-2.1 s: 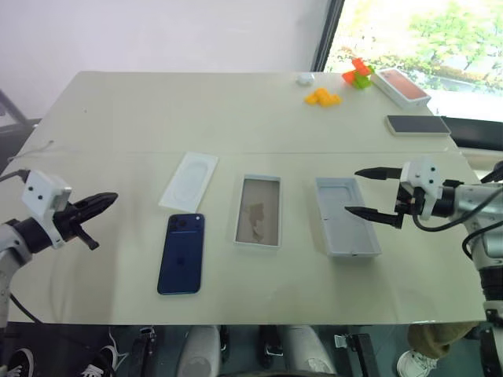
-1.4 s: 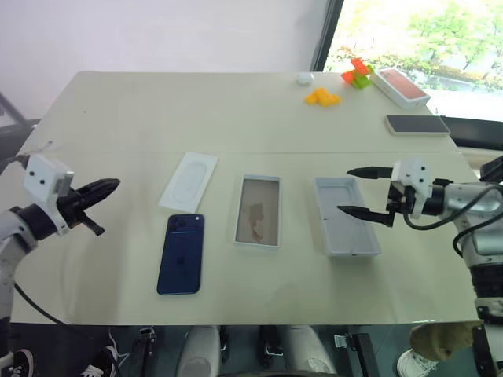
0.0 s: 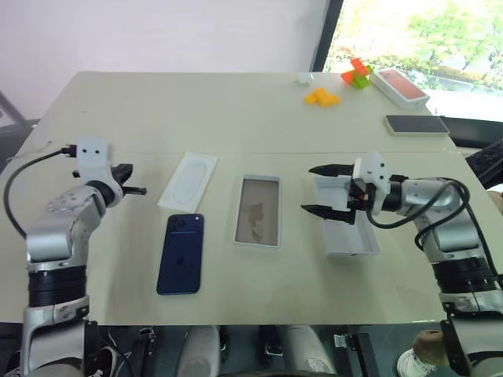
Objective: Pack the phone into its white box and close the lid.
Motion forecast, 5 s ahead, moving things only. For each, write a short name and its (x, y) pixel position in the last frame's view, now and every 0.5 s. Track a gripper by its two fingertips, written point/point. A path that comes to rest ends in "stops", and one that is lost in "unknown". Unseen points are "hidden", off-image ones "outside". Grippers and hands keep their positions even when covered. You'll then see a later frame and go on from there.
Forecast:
white molded insert tray: (189, 182) (189, 182) (192, 183) (196, 183) (196, 182) (197, 182) (198, 180) (205, 174) (243, 185) (253, 207) (257, 205)
left gripper: (131, 165)/(133, 167) (157, 169)/(158, 171) (173, 173)/(174, 176) (180, 174)/(180, 178) (184, 176)/(183, 181) (188, 178)/(186, 183) (187, 176)/(187, 179) (194, 172)/(194, 174) (232, 178)/(231, 181) (244, 198)/(243, 200) (252, 197)/(247, 201)
right gripper: (308, 170)/(300, 206) (307, 169)/(298, 205) (307, 168)/(297, 204) (307, 167)/(297, 203) (307, 167)/(297, 201) (307, 166)/(297, 200) (308, 165)/(297, 199) (311, 167)/(302, 203) (325, 182)/(320, 218) (326, 180)/(320, 215) (326, 179)/(318, 214)

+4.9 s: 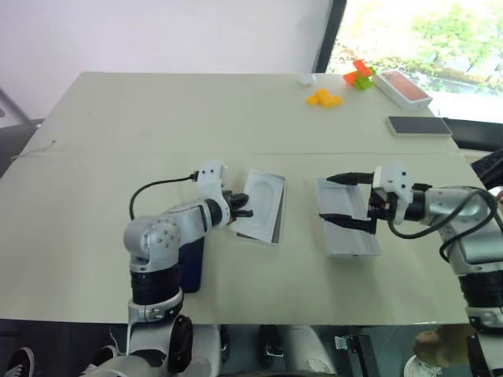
left gripper: (248, 196)/(247, 200) (269, 198)/(249, 203) (260, 197)/(250, 200) (255, 192)/(255, 196) (261, 197)/(261, 200) (267, 201)/(266, 203) (259, 195)/(259, 197) (210, 164)/(209, 167) (166, 198)/(165, 201) (154, 234)/(152, 236) (163, 248)/(160, 252)
right gripper: (325, 179)/(318, 214) (326, 179)/(318, 214) (322, 175)/(313, 210) (318, 169)/(307, 204) (320, 167)/(308, 201) (322, 165)/(310, 199) (320, 163)/(307, 197) (317, 159)/(304, 194) (285, 171)/(279, 194) (245, 214)/(245, 216) (224, 236)/(224, 237)

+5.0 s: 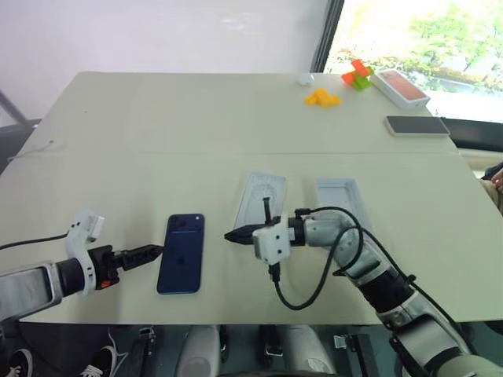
dark blue phone: (182, 254) (182, 254) (182, 254) (183, 255) (183, 255) (181, 255) (182, 255) (178, 253) (167, 228) (156, 202) (162, 202)
left gripper: (163, 248)/(160, 252) (168, 240)/(161, 250) (170, 240)/(161, 250) (176, 237)/(164, 249) (184, 235)/(165, 248) (188, 237)/(167, 250) (188, 245)/(175, 254) (184, 249)/(178, 253) (175, 225)/(169, 229) (165, 201)/(160, 206) (170, 202)/(165, 207)
right gripper: (224, 236)/(224, 237) (217, 250)/(217, 251) (221, 243)/(222, 245) (210, 245)/(210, 246) (204, 245)/(205, 246) (202, 244)/(203, 246) (203, 245)/(203, 247) (204, 239)/(206, 252) (224, 222)/(222, 246) (244, 205)/(239, 240) (248, 222)/(244, 247)

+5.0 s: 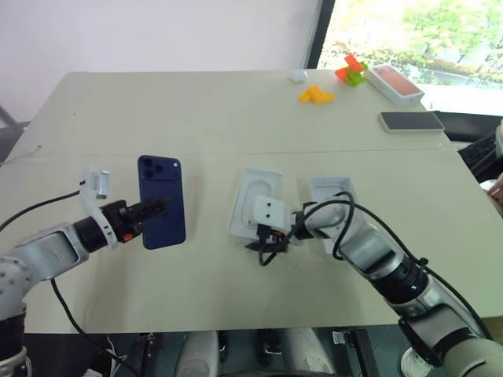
white molded insert tray: (255, 204) (251, 210) (255, 214) (254, 213) (253, 211) (253, 212) (253, 215) (251, 217) (248, 217) stops
dark blue phone: (162, 202) (164, 206) (167, 203) (179, 200) (193, 196) (238, 200) (250, 212) (251, 215) (247, 215) stops
white box base with brown interior: (255, 207) (251, 213) (255, 216) (254, 215) (253, 214) (253, 214) (253, 216) (251, 219) (248, 219) stops
left gripper: (170, 202)/(165, 207) (173, 205)/(168, 210) (175, 202)/(171, 207) (186, 199)/(182, 204) (200, 196)/(196, 201) (244, 198)/(240, 202) (255, 209)/(251, 213) (258, 210)/(249, 215) (259, 208)/(242, 213) (255, 205)/(233, 211) (237, 200)/(226, 203)
right gripper: (248, 222)/(244, 247) (251, 236)/(251, 247) (252, 239)/(252, 251) (251, 222)/(249, 241) (251, 202)/(246, 230) (287, 182)/(282, 209) (287, 181)/(281, 208) (284, 182)/(278, 210) (282, 182)/(275, 210) (280, 182)/(273, 210) (277, 182)/(271, 210)

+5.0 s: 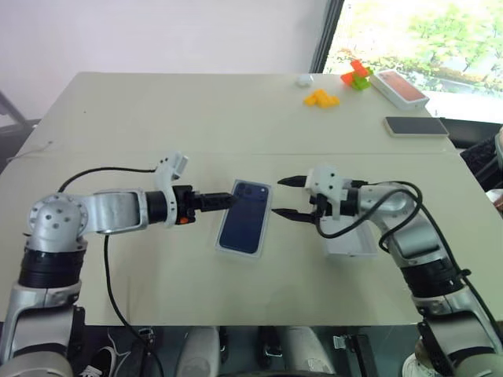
white molded insert tray: (244, 217) (244, 217) (244, 217) (244, 217) (242, 218) (237, 218) (238, 218) (247, 217) (259, 216) (263, 214) (268, 212)
dark blue phone: (244, 218) (244, 218) (244, 218) (244, 218) (242, 218) (237, 218) (238, 218) (247, 217) (259, 216) (263, 214) (268, 212)
white box base with brown interior: (244, 219) (244, 219) (244, 219) (244, 219) (242, 220) (237, 219) (238, 219) (247, 219) (259, 218) (263, 216) (268, 214)
left gripper: (237, 200)/(226, 203) (233, 196)/(230, 199) (233, 202)/(231, 205) (219, 192)/(218, 194) (211, 197)/(211, 199) (210, 199)/(210, 201) (211, 206)/(210, 208) (224, 215)/(224, 217) (238, 213)/(238, 215) (243, 211)/(242, 213) (248, 209)/(247, 211)
right gripper: (277, 182)/(271, 210) (261, 192)/(260, 197) (261, 199)/(261, 203) (277, 192)/(277, 194) (274, 195)/(274, 197) (261, 193)/(261, 195) (269, 197)/(269, 199) (272, 214)/(272, 217) (282, 214)/(282, 216) (286, 210)/(286, 213) (290, 207)/(290, 209)

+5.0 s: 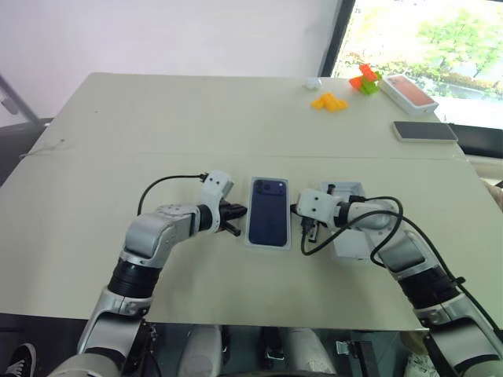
white box lid: (352, 221) (352, 220) (350, 219) (346, 218) (317, 170) (265, 145) (266, 142) (261, 142) (254, 139) (234, 162) (222, 185)
left gripper: (248, 209)/(247, 211) (221, 199)/(229, 206) (193, 178)/(215, 192) (188, 174)/(210, 192) (186, 170)/(209, 188) (176, 163)/(199, 177) (172, 162)/(195, 174) (174, 163)/(198, 175) (176, 164)/(200, 176) stops
right gripper: (290, 207)/(290, 209) (310, 189)/(303, 200) (321, 181)/(306, 204) (317, 195)/(310, 213) (292, 158)/(296, 165) (251, 130)/(258, 137) (253, 124)/(260, 131) (249, 122)/(255, 129) (244, 115)/(250, 123) (224, 138)/(231, 145) (212, 162)/(219, 168)

